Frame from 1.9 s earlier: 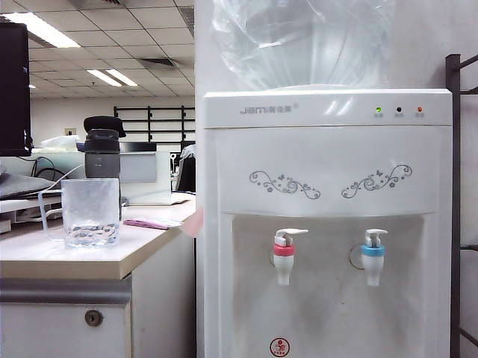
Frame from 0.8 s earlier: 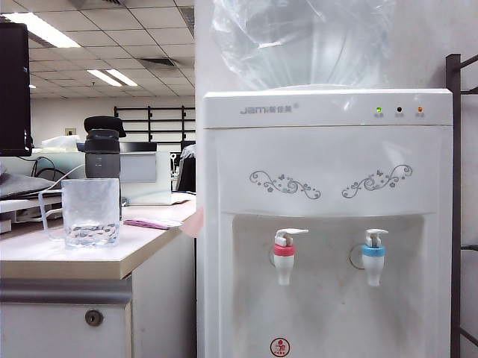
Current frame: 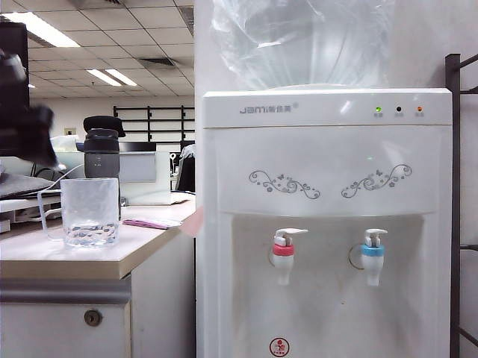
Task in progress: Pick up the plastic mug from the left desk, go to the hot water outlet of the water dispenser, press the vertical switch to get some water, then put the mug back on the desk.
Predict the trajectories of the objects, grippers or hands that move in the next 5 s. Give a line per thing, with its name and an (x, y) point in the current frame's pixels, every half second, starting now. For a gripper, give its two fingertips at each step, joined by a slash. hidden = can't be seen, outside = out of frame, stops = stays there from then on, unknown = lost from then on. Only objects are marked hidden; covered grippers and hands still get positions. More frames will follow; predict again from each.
clear plastic mug: (87, 213) (87, 213) (87, 213) (87, 213) (87, 213) (85, 212) (84, 211) (91, 174) (159, 166) (189, 220) (209, 238)
robot's left gripper: outside/(53, 159) (3, 194)/(56, 203) outside/(49, 206) outside/(49, 208) (5, 212)/(53, 209) (40, 213)/(43, 213) (43, 212)/(44, 211) (57, 173)/(58, 173) (94, 154)/(95, 154) (152, 207)/(153, 207) (170, 229)/(171, 229)

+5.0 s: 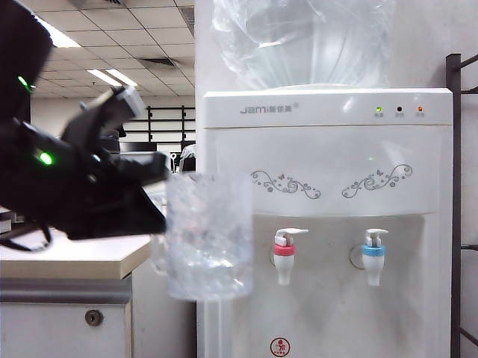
clear plastic mug: (206, 236) (236, 267) (253, 292) (262, 317) (273, 324) (283, 328) (283, 334) (275, 331) stops
robot's left gripper: (168, 227)/(169, 227) (197, 254)/(198, 254) (216, 281)/(217, 280) (217, 307)/(218, 307) (232, 309)/(233, 309) (242, 317)/(243, 317) (238, 325)/(239, 325) (227, 324)/(228, 324) (231, 313)/(232, 314) (234, 309)/(235, 309) (235, 306)/(236, 307)

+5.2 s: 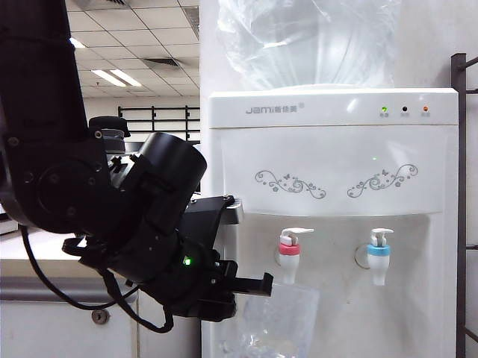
clear plastic mug: (277, 329) (281, 321) (291, 313) (302, 300) (306, 288) (304, 290) (297, 297) (294, 305) (287, 313) (307, 300) (326, 287)
white lever of the red hot water tap: (295, 233) (297, 233) (302, 232) (314, 231) (321, 229) (320, 229) (321, 230) stops
robot's left gripper: (234, 305)/(236, 306) (240, 294)/(241, 294) (247, 286)/(248, 286) (263, 266)/(264, 266) (264, 258)/(265, 258) (263, 262)/(264, 262) (259, 278)/(260, 278) (258, 288)/(259, 288) (255, 305)/(256, 305) (276, 281)/(277, 281) (295, 254)/(296, 254)

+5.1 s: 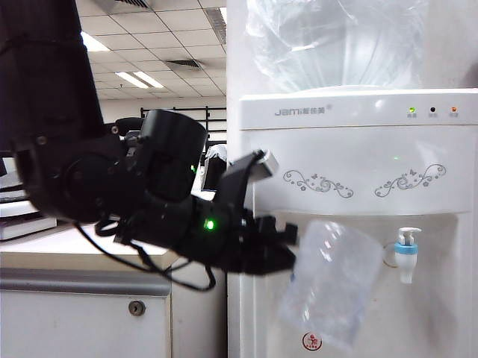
clear plastic mug: (330, 284) (344, 287) (350, 252) (352, 212) (355, 196) (357, 194) (368, 198) (371, 201) (372, 206) (373, 216) (374, 230)
white lever of the red hot water tap: (323, 230) (323, 230) (322, 230) (316, 231) (305, 232) (301, 232) (302, 232) (299, 232) (298, 233) (298, 233) hidden
robot's left gripper: (298, 262)/(299, 262) (310, 266)/(311, 266) (316, 219)/(317, 219) (317, 200)/(318, 200) (320, 181)/(321, 181) (325, 182)/(326, 181) (342, 188)/(343, 188) (340, 189)/(341, 189) (340, 190)/(341, 190) (343, 201)/(343, 201) (343, 214)/(344, 214)

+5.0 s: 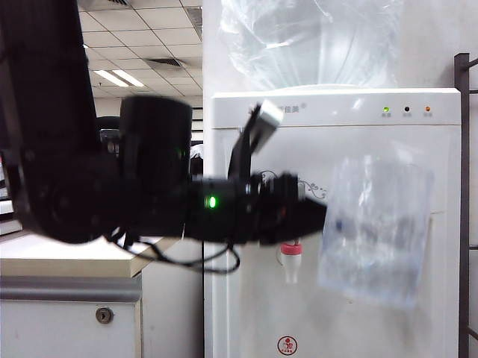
clear plastic mug: (374, 231) (359, 275) (333, 301) (296, 300) (266, 297) (264, 298) (266, 299) (270, 316) (273, 333) (288, 323) (291, 321)
robot's left gripper: (343, 217)/(344, 217) (330, 261)/(331, 261) (310, 291)/(311, 291) (279, 280)/(280, 280) (244, 280)/(245, 280) (246, 284)/(247, 284) (248, 283)/(248, 283) (247, 292)/(248, 292) (232, 311)/(233, 311) (248, 298)/(249, 298) (247, 297)/(248, 297)

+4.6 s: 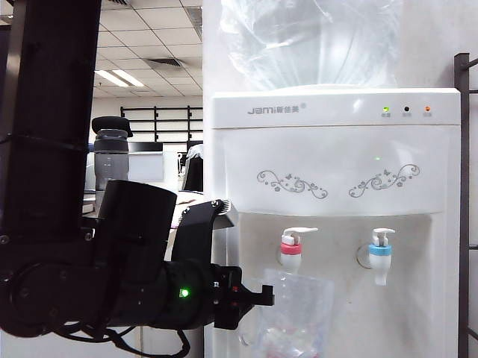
robot's right gripper: outside outside outside (378, 24)/(394, 34) (342, 100)/(342, 101) (326, 160)/(327, 160) (310, 195)/(311, 195) (305, 202)/(306, 202) (304, 223)/(305, 223) (306, 229)/(307, 229) (304, 221)/(304, 221)

